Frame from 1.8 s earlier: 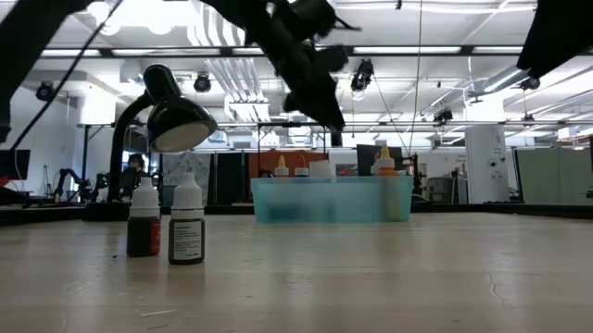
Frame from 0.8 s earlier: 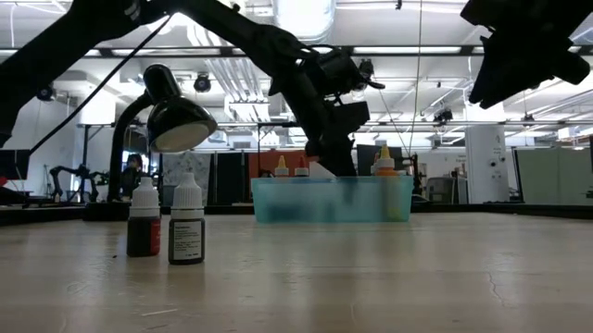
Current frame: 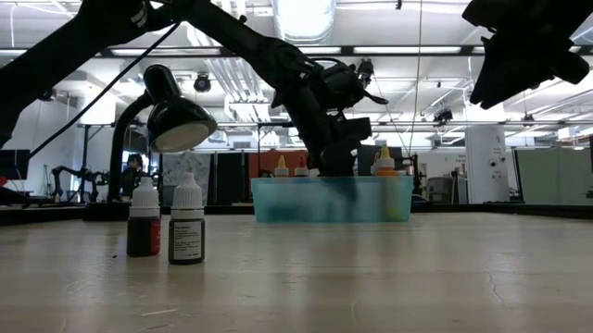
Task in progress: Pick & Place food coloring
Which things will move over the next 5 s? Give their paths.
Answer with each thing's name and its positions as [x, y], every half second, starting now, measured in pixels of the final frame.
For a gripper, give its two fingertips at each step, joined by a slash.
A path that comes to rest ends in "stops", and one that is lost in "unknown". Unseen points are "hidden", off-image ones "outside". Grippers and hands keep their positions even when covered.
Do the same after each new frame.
food coloring bottle with red label: [144, 218] [144, 218] [144, 218] [144, 218] [144, 218] [144, 218] [144, 218] [143, 218] [143, 218] [182, 206] [248, 187]
robot's left gripper: [352, 200]/[355, 201] [351, 163]/[355, 162] [335, 119]/[339, 116] [324, 95]/[329, 90] [250, 90]/[244, 85] [190, 112]/[159, 102] [186, 159]/[149, 153] [157, 212]/[116, 209] [157, 214]/[133, 213] [205, 165]/[200, 163] [301, 110]/[302, 108]
robot's right gripper: [472, 105]/[481, 108] [471, 106]/[479, 109] [459, 109]/[467, 111] [438, 88]/[444, 87] [438, 86]/[443, 84] [440, 91]/[444, 89] [444, 99]/[448, 98] [444, 100]/[448, 99] [445, 101]/[448, 100] [436, 81]/[440, 80] [432, 82]/[435, 81]

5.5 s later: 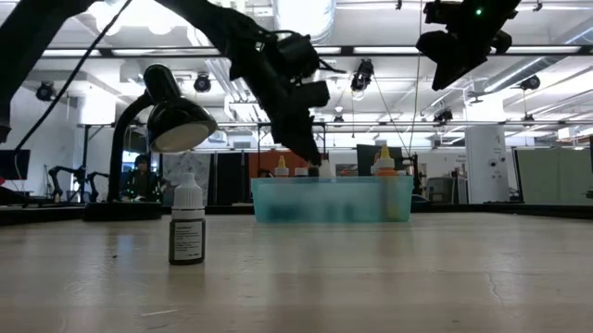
food coloring bottle with red label: [314, 167] [316, 191] [318, 203] stops
food coloring bottle with white label: [187, 220] [187, 220] [187, 220] [187, 220] [187, 220] [187, 220] [182, 221] [185, 220] [235, 185] [308, 150] [342, 170]
robot's left gripper: [318, 164]/[319, 163] [322, 194]/[323, 193] [322, 197]/[323, 196] [318, 115]/[317, 113] [260, 130]/[242, 125] [215, 131]/[178, 118] [197, 203]/[155, 197] [199, 210]/[178, 208] [241, 187]/[237, 186] [328, 112]/[329, 111] [348, 163]/[349, 162]
robot's right gripper: [434, 90]/[438, 89] [437, 96]/[441, 94] [439, 100]/[443, 98] [440, 102]/[444, 100] [441, 109]/[445, 108] [442, 111]/[445, 109] [443, 113]/[446, 111] [443, 113]/[446, 112] [443, 113]/[447, 111] [447, 93]/[452, 93] [447, 92]/[452, 92]

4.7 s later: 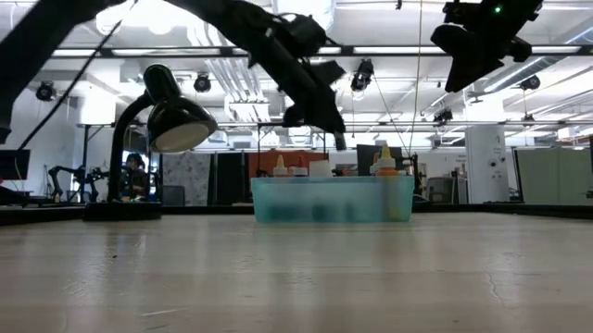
food coloring bottle with white label: [338, 137] [341, 185] [332, 202] stops
robot's left gripper: [341, 133]/[342, 132] [341, 185]/[343, 185] [331, 200]/[335, 199] [336, 196]/[341, 195] [336, 123]/[342, 120] [293, 53]/[296, 43] [228, 38]/[226, 25] [187, 50]/[182, 36] [169, 115]/[164, 102] [149, 98]/[143, 85] [151, 92]/[144, 79]
robot's right gripper: [447, 92]/[452, 92] [447, 93]/[452, 93] [447, 94]/[452, 94] [447, 94]/[452, 94] [448, 94]/[452, 93] [428, 68]/[430, 73] [469, 31]/[467, 41] [502, 0]/[493, 11] [490, 47]/[482, 56] [490, 62]/[482, 70] [490, 62]/[482, 70]

